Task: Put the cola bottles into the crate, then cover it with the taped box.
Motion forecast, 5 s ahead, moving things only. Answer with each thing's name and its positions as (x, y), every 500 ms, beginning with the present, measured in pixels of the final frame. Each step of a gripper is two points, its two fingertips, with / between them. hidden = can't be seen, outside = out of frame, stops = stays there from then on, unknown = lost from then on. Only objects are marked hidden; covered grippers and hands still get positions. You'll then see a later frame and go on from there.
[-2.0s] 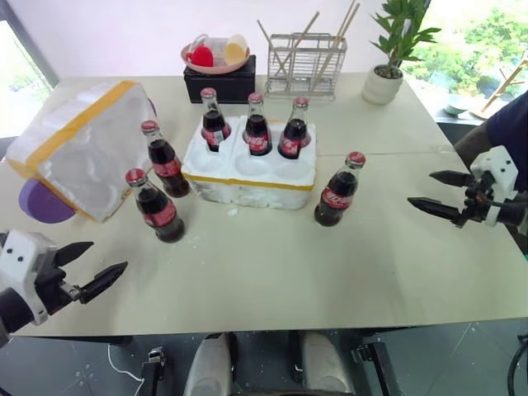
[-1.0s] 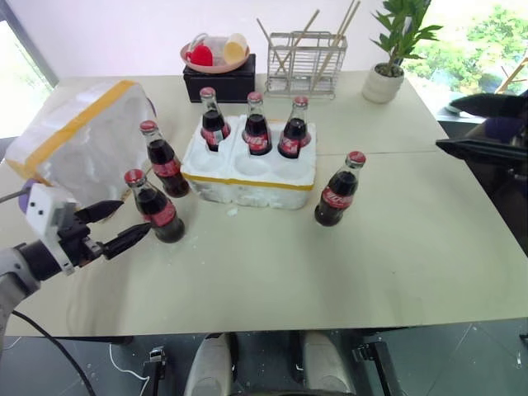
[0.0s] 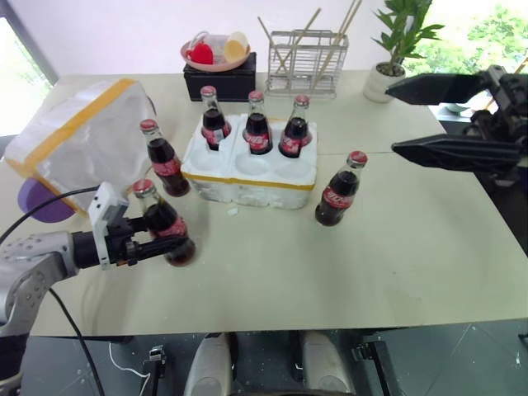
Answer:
glass cola bottle: (166, 226) (238, 103) (249, 122) (252, 132) (262, 150) (256, 153) stops
glass cola bottle: (166, 163) (166, 163) (166, 163) (166, 163) (166, 163) (166, 163) (166, 163) (163, 155) (146, 116) (204, 126) (210, 148)
left gripper: (172, 218)/(189, 238) (249, 106)/(272, 119) (257, 124)/(274, 137) (256, 129)/(274, 147) (253, 134)/(271, 161) (183, 132)/(210, 153) (145, 146)/(178, 156) (157, 145)/(186, 162) (152, 118)/(177, 130) (207, 129)/(227, 145) (208, 128)/(232, 149)
right gripper: (384, 92)/(390, 148) (379, 87)/(374, 135) (382, 94)/(372, 139) (375, 104)/(362, 147) (365, 119)/(350, 159) (359, 124)/(345, 163) (351, 122)/(337, 161) (353, 120)/(337, 157) (358, 120)/(341, 157) (365, 120)/(346, 157) (366, 117)/(345, 153)

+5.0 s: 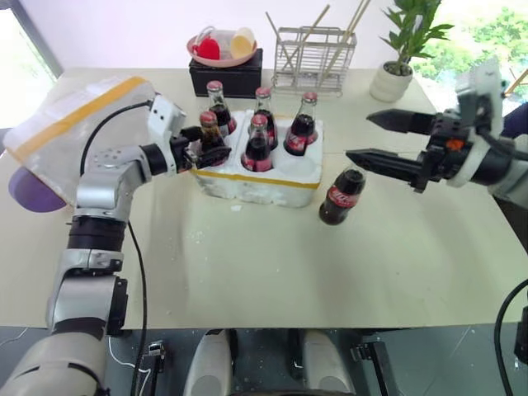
glass cola bottle: (340, 192) (340, 192) (340, 192) (351, 170) (380, 116) (323, 118) (285, 133) (278, 148) (295, 158) stops
left gripper: (208, 128)/(232, 149) (211, 118)/(226, 149) (232, 144)/(244, 179) (242, 153)/(254, 189) (238, 147)/(252, 181) (231, 141)/(247, 176) (217, 137)/(234, 171) (210, 134)/(229, 167) (168, 148)/(189, 181) outside (0, 163)/(26, 200)
right gripper: (366, 117)/(345, 153) (388, 185)/(361, 211) (377, 188)/(347, 205) (366, 162)/(336, 174) (376, 112)/(343, 122) (320, 117)/(292, 128) (297, 136)/(273, 155) (301, 135)/(273, 156) (334, 140)/(318, 173) (375, 95)/(367, 139) (373, 99)/(366, 146)

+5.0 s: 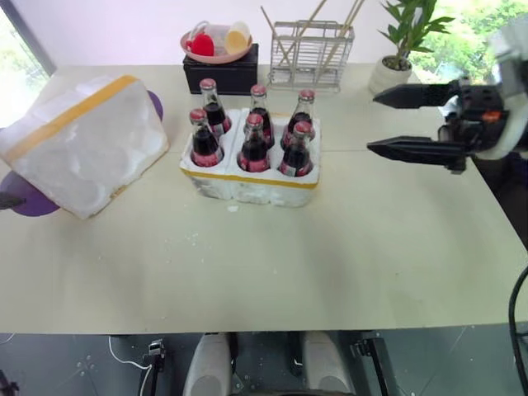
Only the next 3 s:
white foam box with yellow tape: (82, 146) (84, 143) (91, 134) (188, 73) (254, 89) (264, 114) (258, 123)
left gripper: (0, 163)/(26, 200) (31, 171)/(58, 203) (40, 166)/(58, 185) (110, 84)/(120, 103) (171, 71)/(174, 93) (179, 100)/(183, 130) (158, 113)/(167, 153)
right gripper: (373, 99)/(366, 146) (393, 86)/(380, 139) (391, 105)/(380, 153) (391, 118)/(377, 158) (385, 145)/(368, 181) (386, 146)/(367, 182) (384, 146)/(365, 179)

